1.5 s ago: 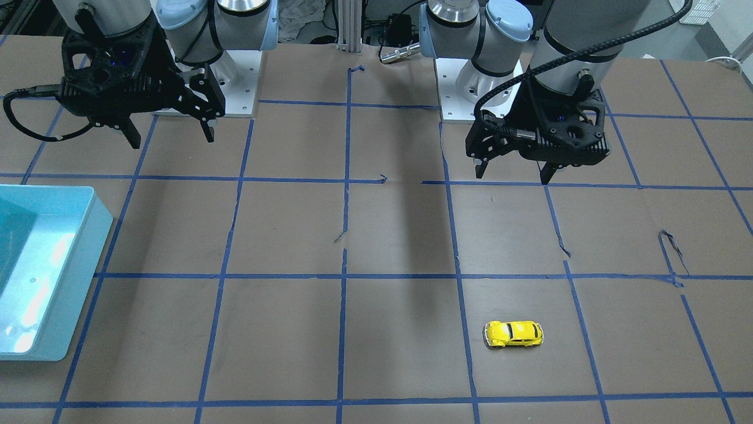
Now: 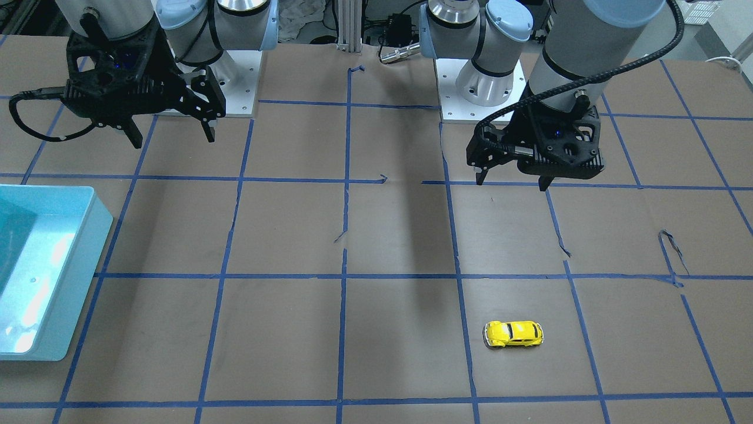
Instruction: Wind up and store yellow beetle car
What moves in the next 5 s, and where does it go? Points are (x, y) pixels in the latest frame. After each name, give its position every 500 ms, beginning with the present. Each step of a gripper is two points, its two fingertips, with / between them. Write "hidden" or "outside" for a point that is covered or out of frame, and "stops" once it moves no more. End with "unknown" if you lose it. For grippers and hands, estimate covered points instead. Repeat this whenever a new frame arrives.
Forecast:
robot's left gripper: (537, 187)/(481, 182) (538, 188)/(481, 184) (541, 191)/(485, 187) (544, 191)/(489, 190) (541, 197)/(493, 214) (529, 244)/(500, 279) (534, 287)/(518, 329) (530, 297)/(521, 340) (524, 303)/(517, 345) (519, 305)/(513, 347) (517, 308)/(512, 347)

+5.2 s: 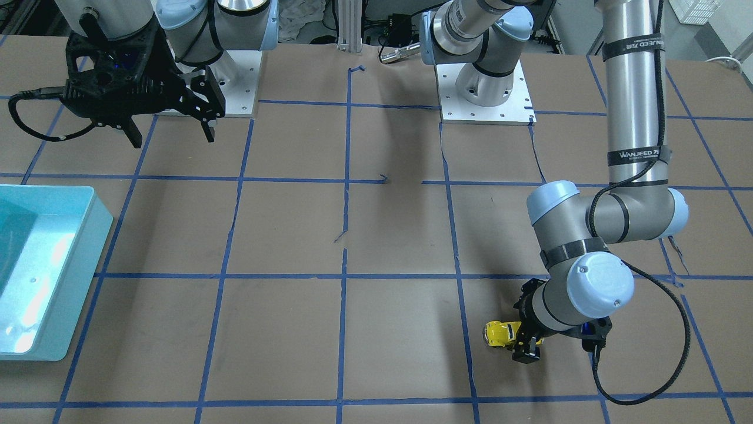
robot's left gripper: (517, 312)/(513, 347) (521, 324)/(519, 345) (517, 327)/(519, 349) (506, 328)/(509, 350) (503, 326)/(505, 347) (501, 323)/(503, 345) (502, 323)/(505, 345) (506, 322)/(507, 344) (512, 323)/(514, 344) (518, 322)/(520, 344) (523, 322)/(525, 343)

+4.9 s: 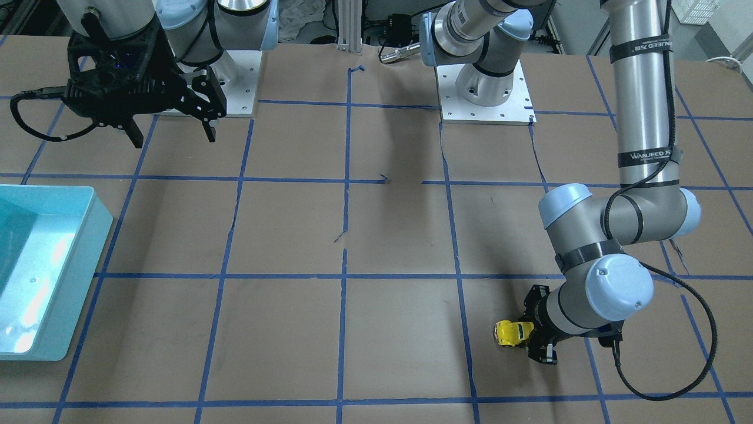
yellow beetle toy car: (522, 333) (527, 333) (533, 332) (540, 331) (547, 330) (538, 331) (456, 332) (361, 334) (286, 335) (212, 337) (212, 337)
robot's left gripper: (522, 322)/(525, 343) (526, 321)/(528, 342) (531, 321)/(534, 342) (536, 320)/(539, 342) (545, 319)/(548, 340) (547, 311)/(554, 350) (562, 291)/(564, 339) (581, 253)/(556, 292) (602, 228)/(552, 244) (595, 210)/(539, 217) (572, 205)/(515, 205)
robot's right gripper: (210, 138)/(144, 143) (210, 138)/(144, 144) (210, 138)/(144, 143) (210, 138)/(144, 143) (210, 138)/(144, 143) (210, 138)/(144, 143) (210, 138)/(144, 143) (210, 138)/(144, 143) (208, 139)/(141, 144) (206, 147)/(141, 153) (211, 175)/(149, 184)

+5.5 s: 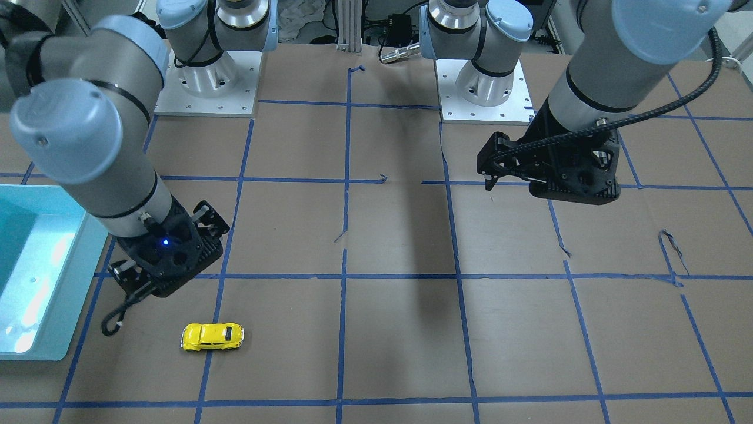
yellow beetle toy car: (212, 337) (212, 337) (212, 337) (211, 337) (209, 339) (198, 335) (177, 326) (85, 289) (42, 273) (26, 269) (22, 268)
robot's left gripper: (549, 193)/(491, 186) (538, 188)/(482, 181) (546, 191)/(489, 184) (558, 190)/(500, 185) (560, 191)/(503, 187) (549, 201)/(492, 197) stops
robot's right gripper: (216, 248)/(166, 285) (222, 277)/(192, 323) (228, 304)/(208, 351) (231, 311)/(216, 356) (229, 319)/(220, 352) (225, 327)/(220, 349) (208, 317)/(201, 340) (106, 278)/(93, 302) (11, 250)/outside (11, 251)/outside (39, 264)/(24, 282)

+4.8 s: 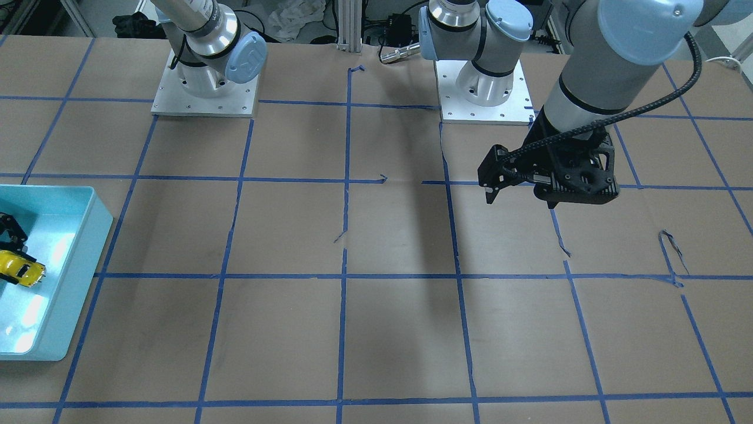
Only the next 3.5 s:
yellow beetle toy car: (18, 267) (27, 269) (34, 271) stops
robot's right gripper: (28, 262)/(12, 281) (46, 261)/(30, 281) (40, 243)/(4, 283) (16, 209)/outside (27, 161)/outside (117, 145)/(57, 184) (202, 142)/(142, 172) (233, 148)/(169, 158)

